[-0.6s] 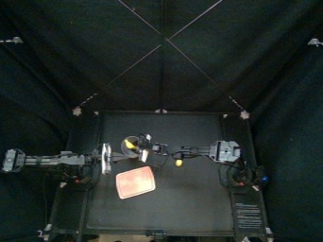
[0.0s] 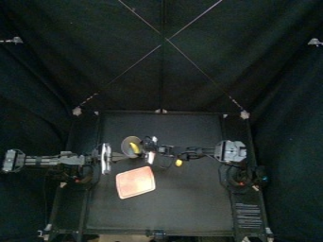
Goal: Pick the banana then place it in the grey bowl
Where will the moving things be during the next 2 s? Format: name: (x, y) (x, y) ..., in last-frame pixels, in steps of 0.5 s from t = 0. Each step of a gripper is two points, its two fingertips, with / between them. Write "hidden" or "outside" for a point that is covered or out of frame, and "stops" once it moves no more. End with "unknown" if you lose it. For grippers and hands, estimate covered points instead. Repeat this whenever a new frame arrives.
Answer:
right gripper: (138, 141)/(135, 155) (164, 152)/(164, 163) (170, 154)/(169, 166) stops

